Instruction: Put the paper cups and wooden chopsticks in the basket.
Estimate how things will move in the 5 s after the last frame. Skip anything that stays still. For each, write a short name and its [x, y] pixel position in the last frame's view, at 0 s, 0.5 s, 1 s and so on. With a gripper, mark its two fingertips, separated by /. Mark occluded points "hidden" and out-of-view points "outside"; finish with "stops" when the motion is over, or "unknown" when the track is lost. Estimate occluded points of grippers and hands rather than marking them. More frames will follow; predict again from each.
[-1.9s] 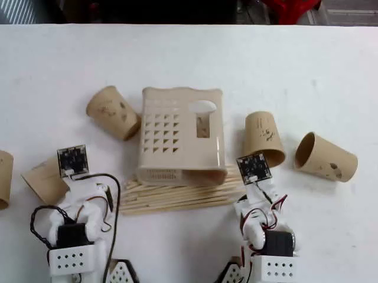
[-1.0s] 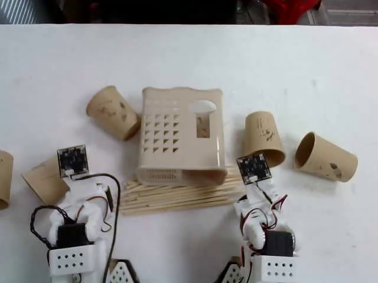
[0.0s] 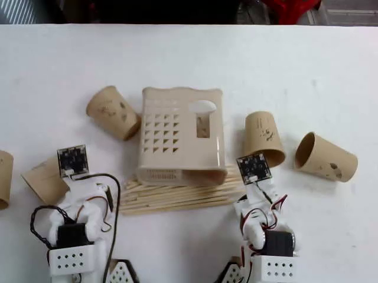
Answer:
beige plastic basket: [182, 136] [182, 136] [182, 136] [182, 136] [182, 135] [183, 135] [183, 131] [184, 105] [183, 97] [183, 93] [183, 90]
left gripper: [79, 192]/[86, 191] [79, 192]/[86, 191] [79, 192]/[86, 191] [79, 192]/[86, 191] [79, 192]/[86, 191] [79, 192]/[86, 191] [79, 192]/[86, 191] [79, 192]/[86, 191] [81, 190]/[88, 189] [79, 141]/[99, 138] [77, 86]/[112, 80]
right gripper: [250, 197]/[258, 195] [253, 192]/[260, 189] [255, 160]/[262, 156] [236, 116]/[248, 110] [207, 104]/[227, 96] [205, 116]/[227, 107] [205, 111]/[222, 103] [216, 72]/[232, 66] [217, 61]/[234, 55] [217, 58]/[235, 51] [217, 56]/[236, 46]

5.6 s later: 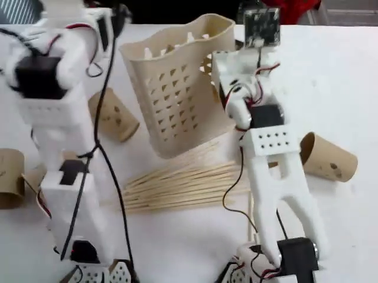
beige plastic basket: [183, 86] [183, 88] [182, 90] [181, 92] [176, 97] [173, 101] [173, 100] [170, 101] [172, 94] [172, 99] [181, 98]
left gripper: [74, 24]/[127, 13] [88, 38]/[132, 34] [101, 53]/[137, 55] [113, 66]/[142, 73] [116, 70]/[147, 78] [120, 75]/[152, 84] [112, 65]/[156, 77] [109, 65]/[154, 80] [129, 68]/[159, 80] [136, 68]/[158, 75] [123, 65]/[147, 70]
right gripper: [217, 53]/[237, 41] [216, 56]/[234, 43] [215, 59]/[230, 45] [212, 63]/[226, 47] [204, 70]/[216, 51] [197, 77]/[209, 55] [201, 76]/[213, 53] [198, 76]/[209, 54] [196, 70]/[209, 49] [192, 67]/[202, 49] [208, 65]/[218, 49]

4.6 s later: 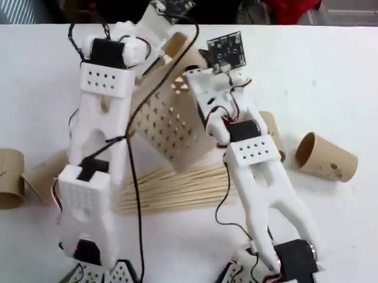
beige plastic basket: [171, 101] [184, 97] [186, 95] [187, 93] [187, 87] [182, 91] [179, 95] [182, 100] [187, 100] [183, 77] [180, 93]
brown paper cup: [110, 115] [110, 115] [110, 115] [110, 115] [110, 115] [95, 127] [83, 136] stops
left gripper: [136, 68]/[157, 74] [120, 64]/[144, 69] [119, 66]/[144, 70] [121, 68]/[147, 71] [129, 69]/[144, 69] [133, 73]/[146, 73] [138, 76]/[148, 76] [142, 79]/[152, 79] [145, 81]/[155, 81] [131, 72]/[142, 70] [133, 81]/[144, 80]
right gripper: [191, 67]/[200, 50] [212, 64]/[223, 49] [217, 63]/[228, 49] [217, 63]/[228, 49] [217, 63]/[231, 53] [211, 83]/[227, 73] [206, 101]/[226, 91] [209, 115]/[236, 100] [212, 131]/[266, 106] [226, 134]/[293, 108] [264, 133]/[305, 121]

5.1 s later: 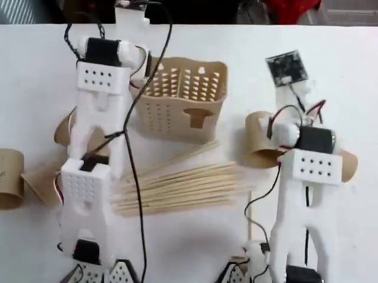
brown paper cup: [325, 157] [325, 157] [325, 157] [324, 155] [327, 135] [330, 114] [300, 93] [222, 71] [197, 76] [201, 86] [201, 86]
left gripper: [133, 83]/[145, 83] [119, 69]/[152, 63] [74, 38]/[122, 32] [66, 88]/[122, 90] [82, 111]/[126, 115] [97, 134]/[129, 139] [105, 149]/[129, 156] [101, 153]/[123, 158] stops
right gripper: [273, 133]/[307, 124] [286, 136]/[315, 129] [297, 147]/[322, 137] [304, 152]/[316, 143] [321, 133]/[332, 125] [338, 113]/[348, 108] [318, 93]/[327, 90] [241, 73]/[250, 69] [213, 69]/[224, 65] [231, 99]/[250, 87] [258, 145]/[288, 121]

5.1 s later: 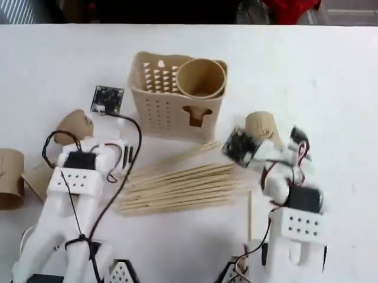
brown paper cup: [263, 140] [263, 140] [263, 140] [265, 140] [265, 128] [228, 75] [215, 73] [204, 70] [200, 73] stops
left gripper: [99, 154]/[121, 159] [99, 154]/[121, 159] [99, 154]/[121, 159] [99, 154]/[121, 159] [99, 154]/[121, 159] [99, 154]/[121, 159] [99, 154]/[121, 159] [99, 154]/[121, 159] [97, 154]/[119, 159] [60, 154]/[82, 157] [22, 164]/[47, 164]
right gripper: [263, 154]/[295, 128] [266, 154]/[294, 126] [269, 153]/[292, 123] [272, 148]/[291, 124] [277, 133]/[287, 125] [248, 71]/[261, 62] [234, 71]/[245, 66] [222, 70]/[232, 66] [218, 69]/[236, 63] [237, 113]/[259, 106] [251, 172]/[270, 166]

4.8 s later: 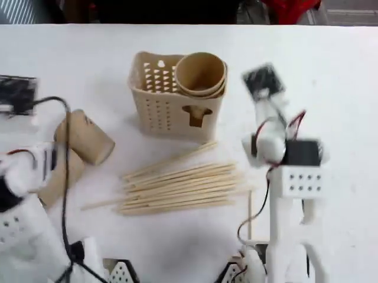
brown paper cup: [83, 136] [83, 136] [83, 136] [83, 136] [83, 136] [91, 130] [101, 122] [101, 122] [100, 123] hidden [100, 123]
brown paper cup: [52, 176] [52, 176] [53, 177] [56, 179] [61, 182] [66, 173] [73, 163] [45, 131] [63, 57] [184, 50] [184, 62]
left gripper: [24, 153]/[46, 154] [24, 173]/[51, 173] [28, 182]/[56, 181] [27, 189]/[56, 188] [28, 195]/[58, 197] [41, 188]/[62, 190] [57, 178]/[67, 179] [39, 152]/[47, 153] [49, 81]/[57, 84] [159, 64]/[166, 69] [161, 71]/[167, 76]
right gripper: [255, 156]/[276, 150] [249, 183]/[266, 176] [248, 187]/[265, 181] [248, 188]/[265, 181] [248, 189]/[265, 182] [247, 189]/[263, 182] [246, 189]/[261, 183] [246, 189]/[261, 183] [248, 181]/[260, 178] [245, 174]/[254, 171] [245, 175]/[254, 172]

